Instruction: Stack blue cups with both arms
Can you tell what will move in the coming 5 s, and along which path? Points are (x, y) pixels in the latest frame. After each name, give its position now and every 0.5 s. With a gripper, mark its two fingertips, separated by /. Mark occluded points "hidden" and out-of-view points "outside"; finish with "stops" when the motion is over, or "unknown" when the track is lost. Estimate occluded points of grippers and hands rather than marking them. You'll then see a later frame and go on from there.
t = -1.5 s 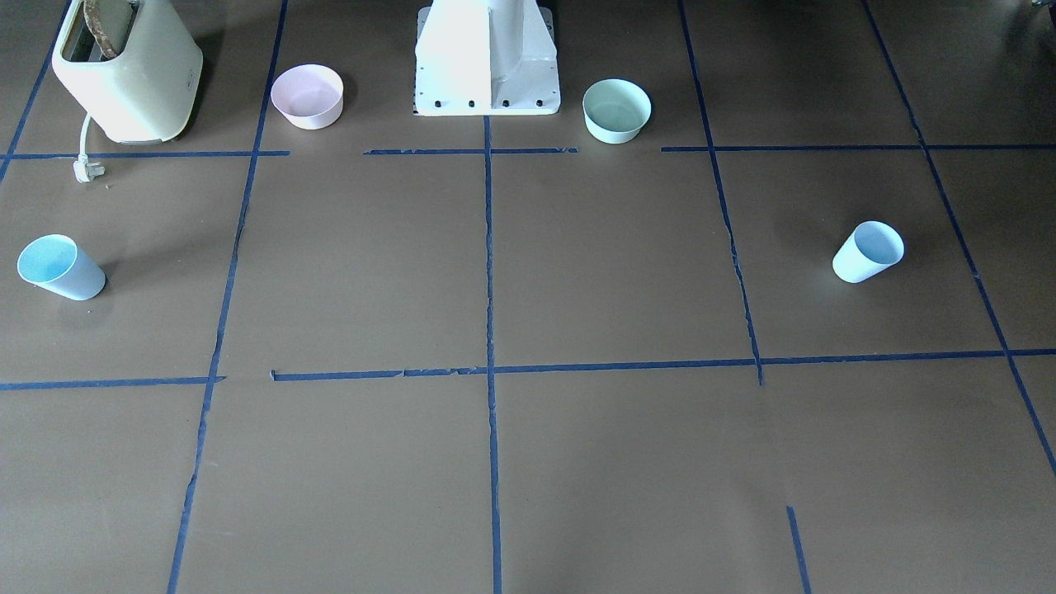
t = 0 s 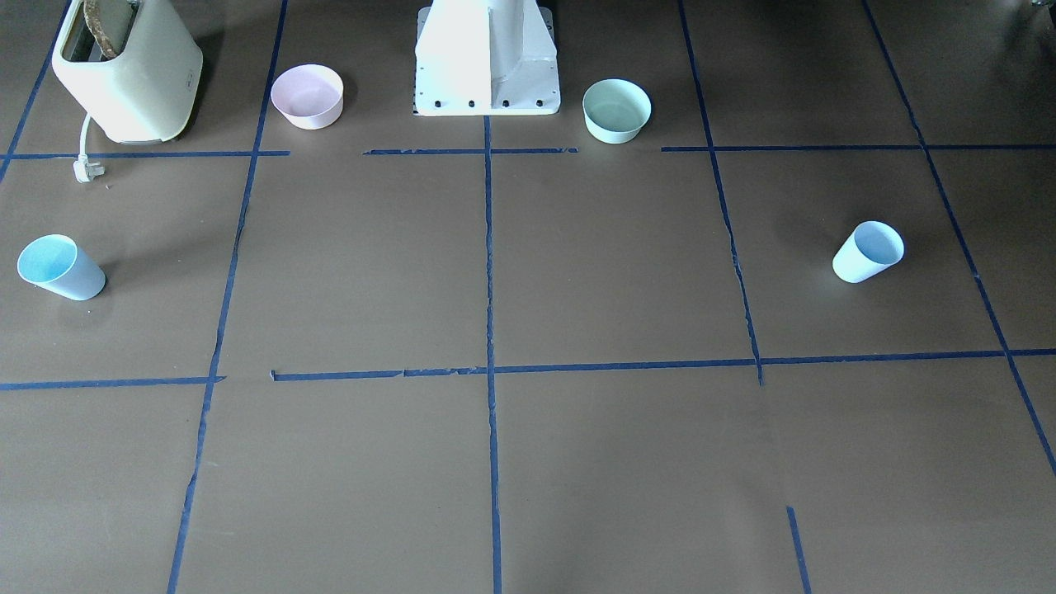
light blue cup: (868, 252) (868, 252) (868, 252) (868, 252) (868, 252) (868, 252) (868, 252) (853, 246) (747, 252) (622, 260) (503, 269)
robot's left gripper: outside outside/(1036, 201) (992, 229)/(939, 225) (935, 238)/(883, 239) (924, 244)/(872, 246) (912, 254)/(861, 256) (890, 262)/(864, 262) (866, 258)/(864, 258) (816, 256)/(814, 256) (646, 257)/(644, 257) (521, 276)/(518, 276)

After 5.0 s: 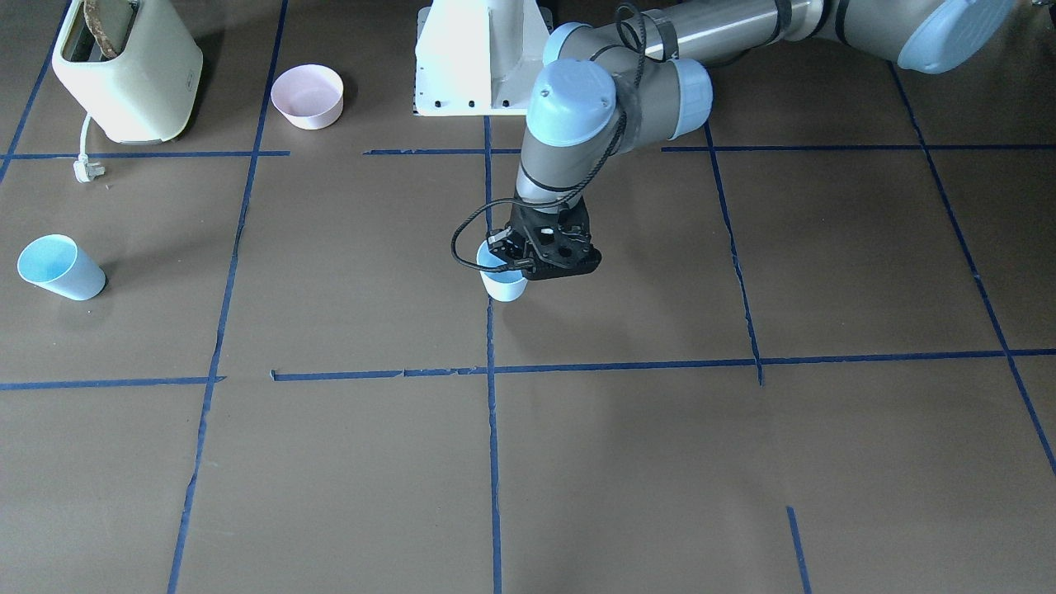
robot's left gripper: (524, 276)/(522, 276) (488, 282)/(486, 282) (504, 293)/(501, 293) (520, 293)/(502, 295) (584, 267)/(524, 267) (750, 253)/(686, 243) (1000, 242)/(932, 224) outside outside stops
robot's right gripper: outside outside outside outside outside outside outside outside (28, 261)/outside (40, 260)/outside (57, 262)/outside

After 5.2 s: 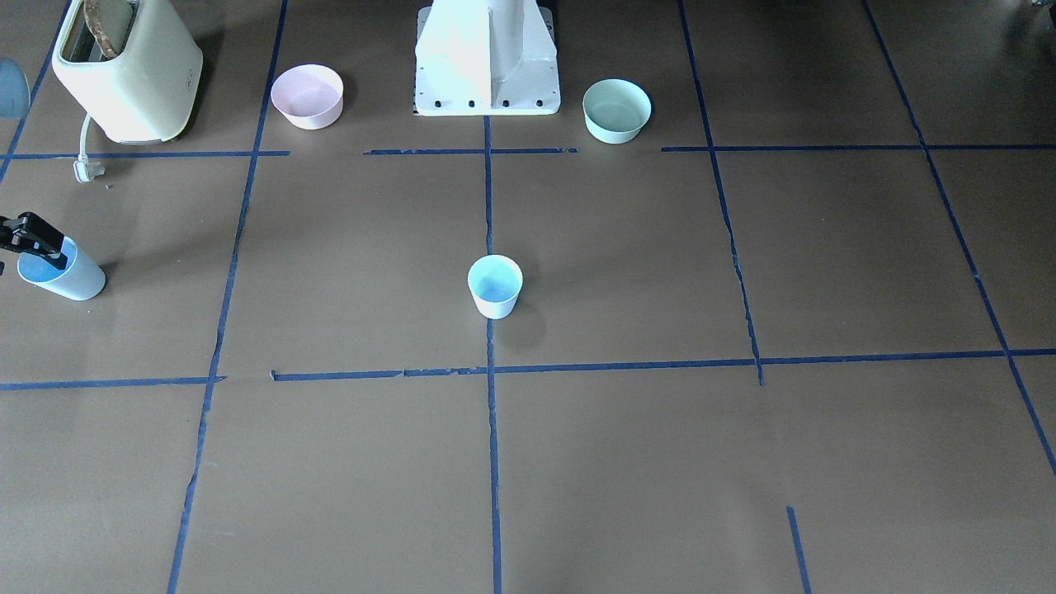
light blue cup: (61, 267) (63, 267) (158, 264) (264, 261) (361, 258) (446, 254) (491, 258) (493, 270) (495, 282) stops
robot's right gripper: (62, 262)/(3, 269) (50, 269)/(32, 271) (62, 265)/(59, 265) (182, 266)/(179, 267) (372, 255)/(369, 255) (459, 247)/(457, 247) (468, 249)/(466, 249) (468, 252)/(464, 251) (489, 256)/(445, 250) (416, 290)/(350, 287) (173, 328)/(98, 341)

